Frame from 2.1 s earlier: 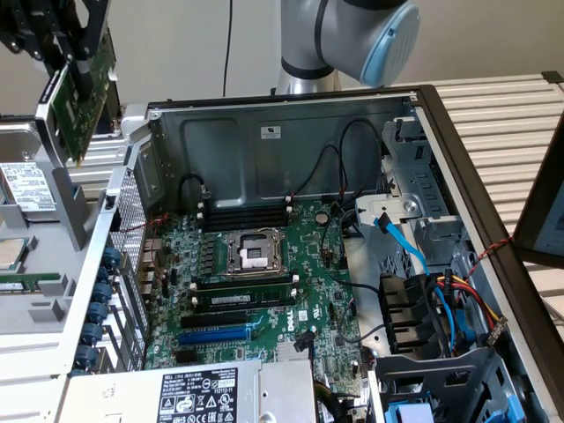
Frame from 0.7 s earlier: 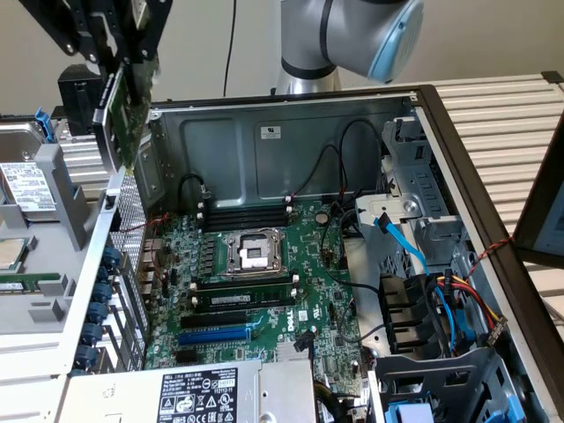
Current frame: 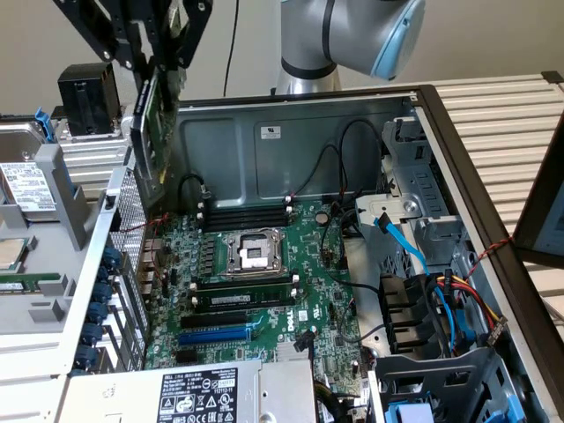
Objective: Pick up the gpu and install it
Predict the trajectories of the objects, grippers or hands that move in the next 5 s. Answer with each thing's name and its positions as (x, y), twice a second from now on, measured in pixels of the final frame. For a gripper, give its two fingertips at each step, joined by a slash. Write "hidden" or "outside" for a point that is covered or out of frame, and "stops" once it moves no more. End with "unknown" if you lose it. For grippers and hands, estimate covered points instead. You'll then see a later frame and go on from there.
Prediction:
graphics card with black fan: (158, 115) (169, 118) (180, 121) (188, 125) (197, 128) (205, 131) (214, 134) (223, 136) (231, 138) (237, 140) (240, 141)
gripper: (172, 119)/(151, 119) (186, 122)/(165, 122) (196, 124)/(174, 124) (206, 128)/(185, 127) (218, 130)/(197, 128) (226, 131)/(205, 128) (238, 132)/(216, 128) (248, 137)/(227, 134) (259, 141)/(238, 138) (264, 143)/(243, 141) (267, 145)/(245, 145)

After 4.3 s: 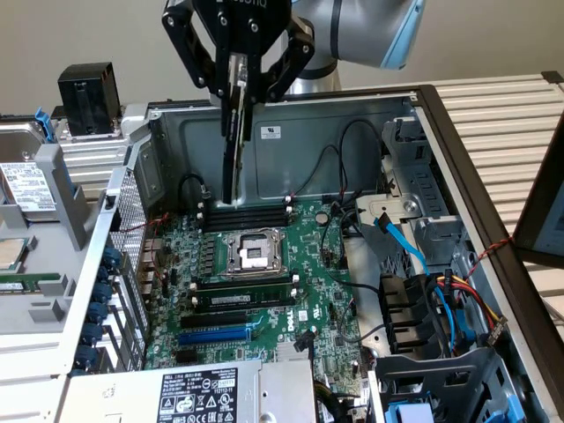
graphics card with black fan: (235, 139) (238, 141) (241, 142) (244, 144) (247, 146) (249, 147) (249, 147) (249, 148) stops
gripper: (264, 142)/(242, 140) (265, 144)/(243, 143) (271, 145)/(250, 146) (278, 146)/(257, 148) (277, 149)/(256, 152) (277, 151)/(256, 155) (279, 153)/(259, 158) (281, 153)/(262, 160) stops

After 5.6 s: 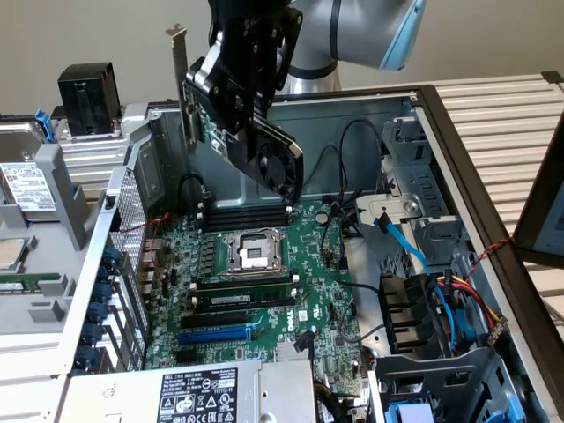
graphics card with black fan: (243, 149) (241, 149) (240, 150) (238, 150) (237, 150) (237, 151) (236, 152) (237, 153) (237, 155) stops
gripper: (276, 153)/(262, 163) (274, 154)/(261, 164) (273, 155)/(262, 166) (272, 156)/(263, 167) (270, 157)/(263, 168) (269, 158)/(263, 170) (268, 160)/(264, 171) (271, 160)/(269, 172) stops

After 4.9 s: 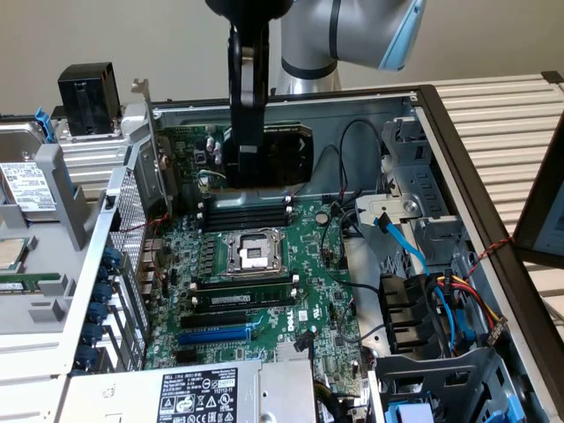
graphics card with black fan: (236, 158) (233, 162) (230, 167) (226, 174) (222, 181) (220, 188) (219, 197) (219, 206) (218, 216) (217, 225) (216, 235)
gripper: (270, 164)/(268, 175) (268, 168)/(267, 180) (264, 171)/(263, 182) (258, 176)/(257, 187) (254, 185)/(252, 196) (252, 195)/(251, 206) (252, 204)/(250, 216) (251, 215)/(250, 227) (251, 225)/(249, 237) (250, 235)/(249, 247) (249, 243)/(248, 256)

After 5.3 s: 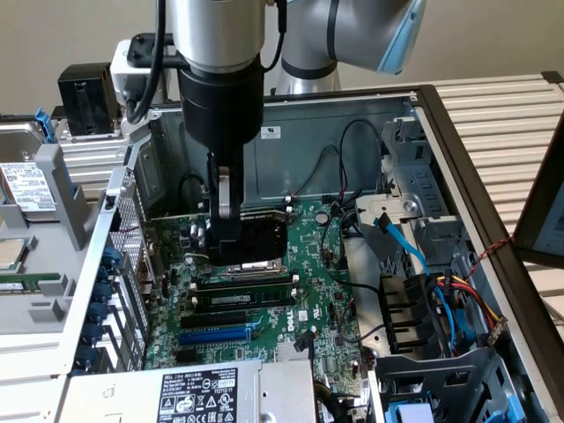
graphics card with black fan: (216, 241) (216, 250) (215, 257) (214, 264) (212, 272) (211, 276) (209, 279) (207, 280) (206, 283) (205, 287) (204, 291)
gripper: (249, 249)/(247, 262) (249, 259)/(248, 272) (248, 268)/(246, 281) (244, 274)/(243, 287) (245, 283)/(244, 297) (244, 289)/(242, 302) (242, 290)/(240, 303) (238, 292)/(237, 305) (238, 298)/(236, 311) (237, 301)/(236, 315) (237, 305)/(236, 318)

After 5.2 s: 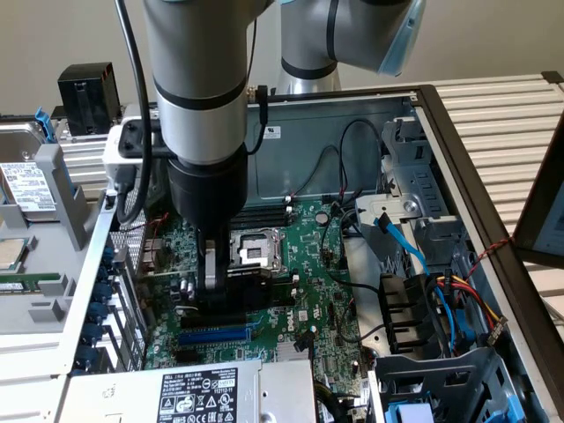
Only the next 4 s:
gripper: (236, 306)/(235, 320) (234, 308)/(233, 322) (233, 309)/(232, 322) (233, 309)/(232, 323) (233, 310)/(232, 323) (233, 311)/(232, 324) (233, 312)/(231, 326) (230, 313)/(229, 326) (231, 317)/(229, 331)

